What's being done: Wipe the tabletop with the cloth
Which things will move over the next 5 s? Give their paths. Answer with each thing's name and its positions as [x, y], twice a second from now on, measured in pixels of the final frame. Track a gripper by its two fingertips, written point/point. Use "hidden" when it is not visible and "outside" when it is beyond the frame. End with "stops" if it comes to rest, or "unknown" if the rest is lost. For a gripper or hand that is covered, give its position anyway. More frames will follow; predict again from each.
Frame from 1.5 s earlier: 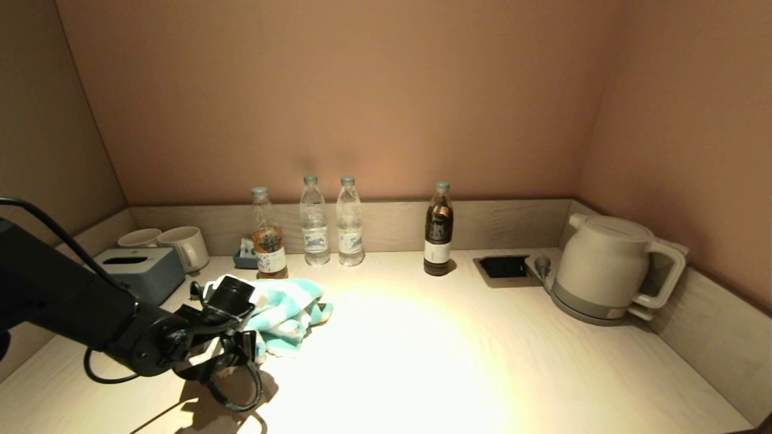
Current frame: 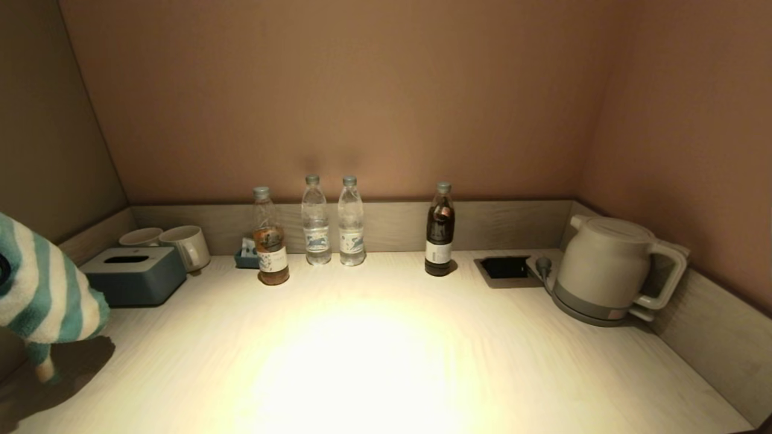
teal and white striped cloth: [41, 289] [54, 302] [66, 315] [77, 323] [83, 323] stops
robot's left gripper: outside outside outside [19, 278]/[24, 277] [9, 292]/[38, 283] outside/[52, 281] outside/[72, 258] outside/[73, 218] outside/[28, 224] outside outside

